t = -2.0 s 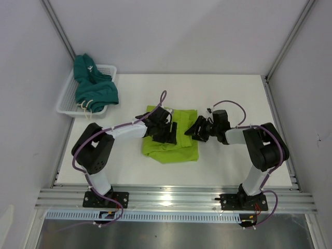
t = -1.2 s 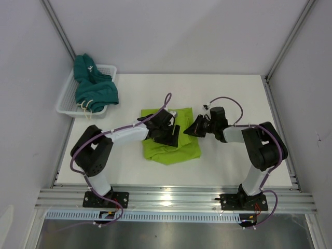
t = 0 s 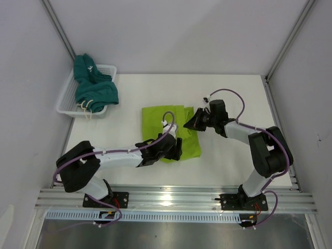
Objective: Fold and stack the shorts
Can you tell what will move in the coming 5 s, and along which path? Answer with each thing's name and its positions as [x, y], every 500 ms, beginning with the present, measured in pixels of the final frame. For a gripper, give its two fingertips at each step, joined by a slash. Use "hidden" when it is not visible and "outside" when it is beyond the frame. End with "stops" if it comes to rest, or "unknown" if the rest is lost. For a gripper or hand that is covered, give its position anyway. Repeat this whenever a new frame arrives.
lime green shorts: [170, 133] [171, 131] [174, 130] [177, 131] [179, 130] [179, 127] [189, 119] [216, 114] [242, 108] [247, 97] [249, 87]
robot's left gripper: [170, 149]/[182, 152] [173, 155]/[185, 158] [174, 153]/[186, 155] [176, 153]/[187, 154] [176, 152]/[188, 154] [176, 154]/[189, 156] [172, 141]/[186, 143] [163, 147]/[177, 149] [159, 149]/[172, 151] [157, 147]/[170, 149] [157, 147]/[170, 149]
robot's right gripper: [185, 126]/[185, 126] [186, 122]/[186, 122] [189, 123]/[189, 123] [197, 128]/[197, 128] [200, 136]/[200, 136] [201, 136]/[201, 136] [206, 128]/[206, 128] [229, 127]/[229, 127] [248, 126]/[248, 126] [251, 112]/[251, 112] [250, 103]/[250, 103]

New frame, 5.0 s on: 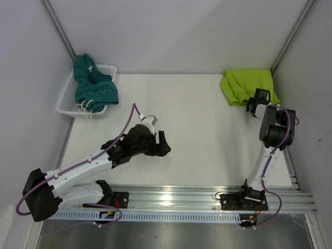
robot's left gripper: [157, 147]/[170, 149] [157, 147]/[170, 149] [156, 147]/[168, 148] [155, 149]/[168, 151] [152, 145]/[167, 147] [138, 134]/[154, 134] [103, 111]/[118, 101] [106, 123]/[114, 108] [105, 115]/[109, 100] [103, 109]/[106, 94] [99, 106]/[101, 92]
robot's right gripper: [250, 103]/[250, 103] [251, 100]/[250, 104] [254, 96]/[250, 108] [252, 95]/[250, 110] [224, 96]/[233, 108] [194, 127]/[209, 130] [187, 132]/[200, 133] [185, 136]/[198, 136] stops

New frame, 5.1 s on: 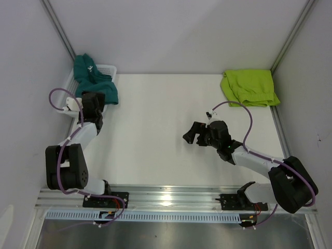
teal drawstring shorts: [93, 86] [93, 84] [88, 77] [86, 55] [132, 61] [155, 103] [152, 131] [146, 132] stops
robot's left gripper: [98, 106]/[100, 93] [98, 98]/[98, 98] [78, 62]/[78, 62] [81, 17]/[81, 17] [110, 6]/[110, 6] [141, 99]/[141, 99] [122, 127]/[122, 127] [117, 132]/[117, 132] stops
robot's right gripper: [184, 136]/[197, 137] [184, 135]/[197, 137] [185, 136]/[197, 138] [185, 135]/[197, 136] [188, 126]/[200, 126] [207, 125]/[220, 129] [198, 142]/[208, 147] [189, 138]/[197, 142] [183, 125]/[189, 129] [183, 125]/[188, 129] [182, 133]/[187, 136]

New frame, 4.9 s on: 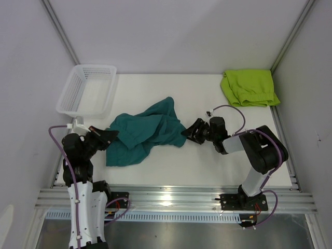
teal drawstring shorts: [145, 132] [145, 132] [151, 131] [152, 132] [155, 140] stops
robot's left gripper: [117, 131]/[117, 131] [117, 131]/[117, 131] [118, 128]/[118, 128] [114, 120]/[114, 120] [106, 128]/[110, 116] [113, 145]/[118, 134] [125, 154]/[126, 141] [124, 148]/[123, 137] [125, 145]/[125, 137] stops
robot's right gripper: [182, 132]/[187, 136] [183, 128]/[184, 130] [205, 123]/[205, 123] [207, 147]/[207, 147] [211, 156]/[211, 156] [208, 147]/[208, 147] [207, 143]/[207, 143] [208, 142]/[208, 142] stops

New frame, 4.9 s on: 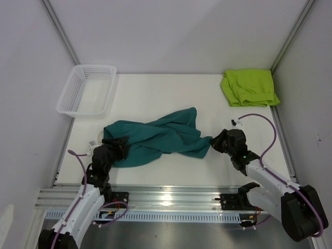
teal drawstring shorts: [155, 138] [154, 137] [153, 137] [147, 137] [139, 137] [137, 137] [137, 137] [137, 137] [137, 137] [137, 135] [138, 131]
robot's left gripper: [128, 145]/[127, 136] [129, 147]/[129, 141] [121, 139]/[121, 139] [110, 118]/[110, 118] [98, 118]/[98, 118] [101, 122]/[101, 122] [102, 122]/[102, 122] [101, 122]/[101, 122] [102, 122]/[102, 122] [102, 122]/[102, 122] [97, 109]/[97, 109]
robot's right gripper: [210, 140]/[210, 140] [210, 140]/[210, 140] [212, 140]/[212, 140] [200, 153]/[200, 153] [196, 153]/[199, 153] [191, 157]/[196, 157] [185, 145]/[189, 146] [187, 144]/[191, 145] [186, 146]/[190, 147] [185, 142]/[185, 142] [196, 120]/[196, 120]

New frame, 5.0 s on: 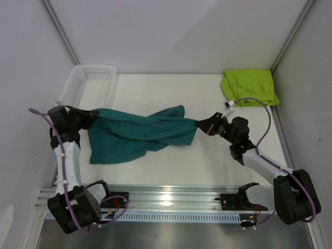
teal drawstring shorts: [137, 132] [141, 96] [150, 100] [147, 126] [147, 91] [163, 41] [169, 85] [168, 116] [174, 135] [171, 138] [171, 139]
robot's left gripper: [98, 112]/[98, 112] [82, 65]/[82, 65] [81, 53]/[81, 53] [76, 58]/[76, 58] [91, 30]/[91, 30] [100, 7]/[100, 7] [129, 93]/[129, 93] [131, 121]/[132, 121] [129, 142]/[136, 139] [111, 137]/[124, 132] [119, 131]/[129, 121]
robot's right gripper: [195, 122]/[195, 122] [212, 78]/[212, 78] [238, 93]/[238, 93] [264, 109]/[264, 109] [224, 51]/[224, 51] [231, 5]/[231, 5] [215, 92]/[215, 92] [218, 127]/[218, 127] [213, 146]/[218, 144] [206, 134]/[213, 137] [192, 94]/[203, 96]

